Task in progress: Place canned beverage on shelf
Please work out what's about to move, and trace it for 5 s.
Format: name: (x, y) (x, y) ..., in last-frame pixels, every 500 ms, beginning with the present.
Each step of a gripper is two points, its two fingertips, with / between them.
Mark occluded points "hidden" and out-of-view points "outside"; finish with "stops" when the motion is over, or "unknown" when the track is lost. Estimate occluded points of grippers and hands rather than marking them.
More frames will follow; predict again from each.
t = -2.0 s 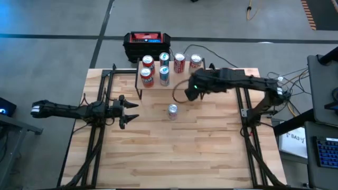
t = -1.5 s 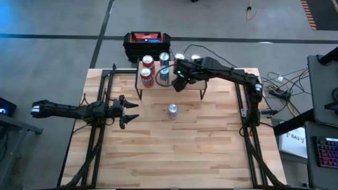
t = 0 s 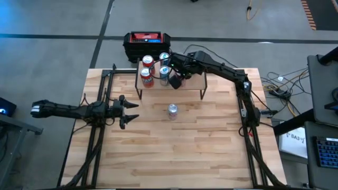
robot's right gripper: (176, 80)/(186, 72) (176, 81)/(185, 72) (177, 78)/(185, 73) (177, 76)/(186, 72) (175, 78)/(186, 72) (175, 81)/(187, 75) (178, 95)/(192, 89) (178, 97)/(191, 93) stops

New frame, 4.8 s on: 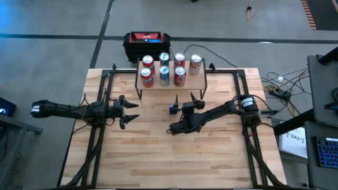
robot's right gripper: (177, 95)/(190, 93) (177, 103)/(189, 100) (170, 118)/(182, 113) (168, 125)/(179, 120) (165, 118)/(176, 114) (168, 114)/(180, 112) (166, 113)/(177, 111) (167, 109)/(177, 107) (167, 114)/(175, 109) (166, 117)/(170, 109) (169, 120)/(173, 111)

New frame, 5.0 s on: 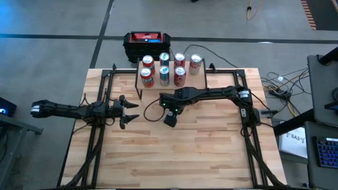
silver Diet Coke can: (173, 113) (173, 116) (173, 118) (173, 118) (173, 118) (173, 118) (173, 118) (172, 119) (173, 118) (186, 103) (192, 94)
robot's right gripper: (169, 120)/(173, 111) (168, 118)/(174, 109) (167, 117)/(176, 110) (168, 119)/(178, 113) (169, 122)/(181, 117) (167, 119)/(179, 114) (166, 117)/(178, 112) (167, 117)/(176, 114) (166, 118)/(175, 114) (178, 104)/(188, 101) (192, 85)/(203, 83)

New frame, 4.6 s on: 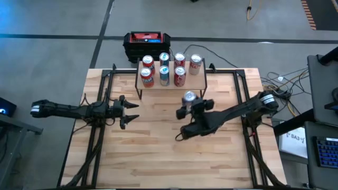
silver Diet Coke can: (189, 100) (192, 92) (196, 85) (197, 80) stops
robot's right gripper: (182, 99)/(192, 96) (194, 83)/(205, 82) (196, 78)/(207, 78) (191, 76)/(202, 76) (191, 75)/(201, 75) (190, 74)/(201, 74) (190, 73)/(201, 74) (189, 75)/(201, 76) (190, 80)/(202, 81) stops

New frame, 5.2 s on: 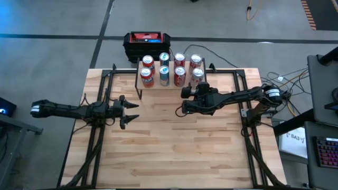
robot's right gripper: (189, 83)/(201, 83) (192, 94)/(203, 93) (194, 115)/(205, 111) (183, 135)/(189, 125) (188, 134)/(188, 120) (201, 115)/(203, 104) (210, 101)/(213, 91) (214, 97)/(217, 87) (215, 93)/(220, 84) (214, 95)/(219, 87) (214, 95)/(219, 87)

